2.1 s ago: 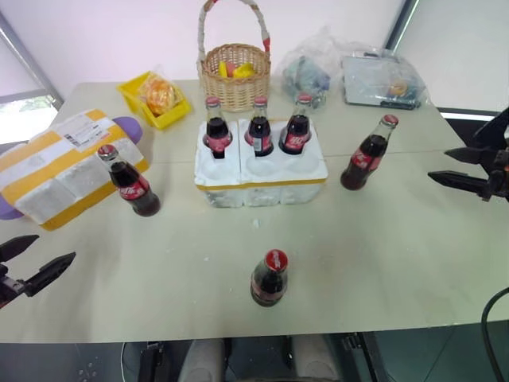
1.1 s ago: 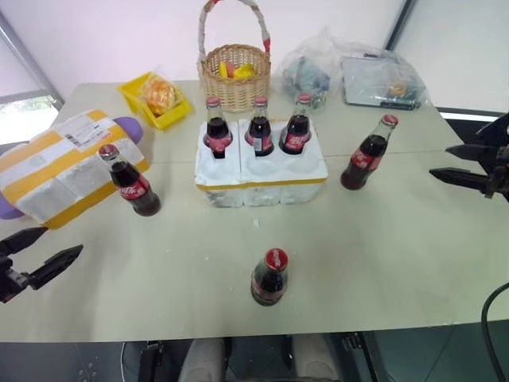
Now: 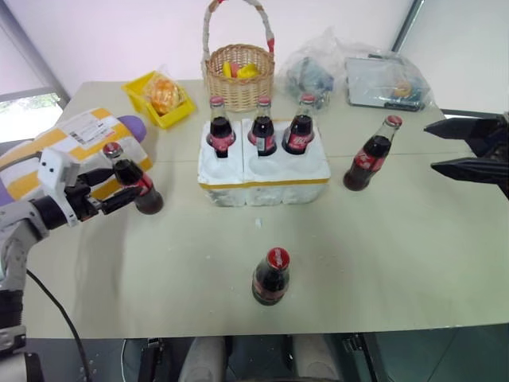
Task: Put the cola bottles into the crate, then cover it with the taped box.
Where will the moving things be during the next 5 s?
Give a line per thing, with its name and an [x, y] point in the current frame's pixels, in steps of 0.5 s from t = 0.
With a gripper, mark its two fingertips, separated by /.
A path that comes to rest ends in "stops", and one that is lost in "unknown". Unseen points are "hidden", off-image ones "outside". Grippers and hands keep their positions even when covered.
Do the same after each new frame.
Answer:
glass cola bottle: [135, 181] [141, 179] [137, 177] [155, 141] [217, 107] [217, 133] [226, 153] [223, 159] stops
left gripper: [118, 169]/[143, 188] [137, 174]/[162, 194] [135, 169]/[157, 181] [159, 135]/[178, 150] [225, 99]/[239, 120] [224, 126]/[235, 148] [234, 148]/[243, 170] [229, 153]/[236, 183] [210, 177]/[204, 220] [212, 196]/[202, 240] [218, 199]/[209, 242]
right gripper: [423, 129]/[430, 166] [410, 132]/[419, 171] [402, 131]/[410, 171] [399, 130]/[406, 168] [402, 135]/[402, 169] [405, 140]/[402, 175] [398, 141]/[394, 176] [391, 153]/[389, 189] [368, 197]/[375, 240] [321, 234]/[336, 283] [292, 245]/[303, 294]

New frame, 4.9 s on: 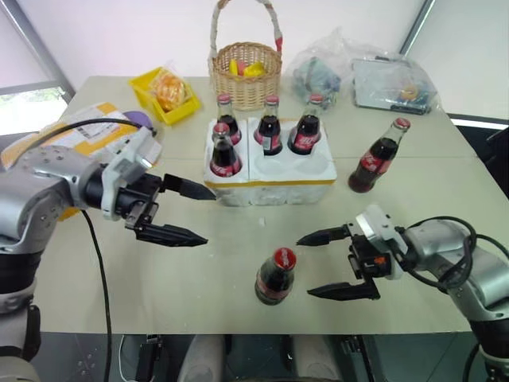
glass cola bottle: [273, 279] [273, 279] [273, 279] [276, 269] [289, 155] [276, 125] [270, 135] [268, 144] [267, 152] stops
left gripper: [217, 198]/[208, 241] [222, 202]/[212, 247] [220, 201]/[211, 245] [220, 193]/[211, 237] [212, 181]/[210, 223] [210, 174]/[212, 218] [208, 168]/[212, 212] [210, 161]/[216, 205] [213, 154]/[220, 197] [225, 149]/[229, 191] [238, 149]/[239, 191]
right gripper: [296, 244]/[307, 292] [276, 249]/[289, 301] [261, 254]/[276, 302] [258, 255]/[266, 290] [280, 144]/[271, 169] [268, 116]/[259, 133] [271, 121]/[262, 141] [292, 123]/[279, 145] [312, 124]/[297, 148] [350, 142]/[329, 165] [394, 161]/[366, 178]

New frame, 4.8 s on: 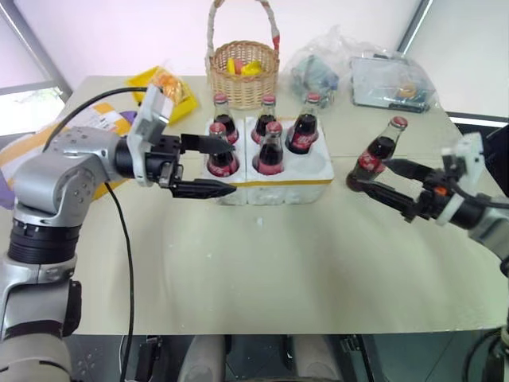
glass cola bottle: [374, 157] [374, 157] [374, 157] [375, 156] [384, 111] [349, 105] [312, 137] [306, 153] stops
left gripper: [235, 147]/[237, 189] [241, 151]/[242, 194] [238, 149]/[241, 192] [234, 148]/[237, 191] [229, 152]/[234, 194] [226, 154]/[233, 196] [225, 152]/[231, 194] [224, 151]/[231, 194] [173, 152]/[192, 193] [46, 196]/[83, 229] outside
right gripper: [382, 162]/[356, 183] [412, 161]/[382, 171] [389, 153]/[362, 161] [376, 151]/[353, 159] [376, 110]/[355, 120] [339, 104]/[320, 118] [305, 134]/[289, 153] [300, 145]/[286, 170] [340, 137]/[328, 167] [353, 115]/[351, 153] [345, 110]/[345, 150]

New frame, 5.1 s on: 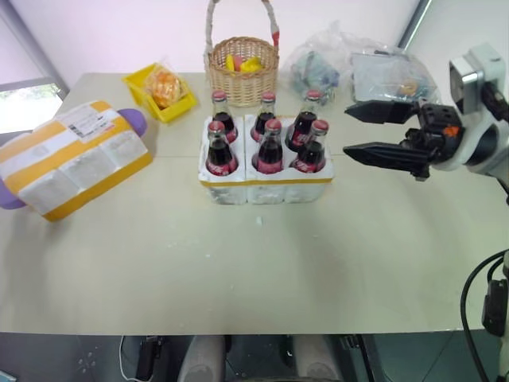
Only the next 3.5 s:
white foam box with yellow tape: [72, 165] [73, 161] [74, 158] [69, 151] [77, 96] [186, 53] [254, 81] [267, 106]
left gripper: outside outside [8, 171]/[21, 191] [5, 170]/[18, 189] [1, 115]/[11, 135] [94, 62]/[101, 80] [163, 69]/[167, 86] [184, 97]/[188, 113]
right gripper: [344, 111]/[343, 150] [354, 102]/[351, 139] [363, 93]/[359, 129] [370, 92]/[364, 127] [376, 114]/[369, 148] [374, 126]/[365, 158] [377, 129]/[366, 157] [377, 126]/[365, 154]

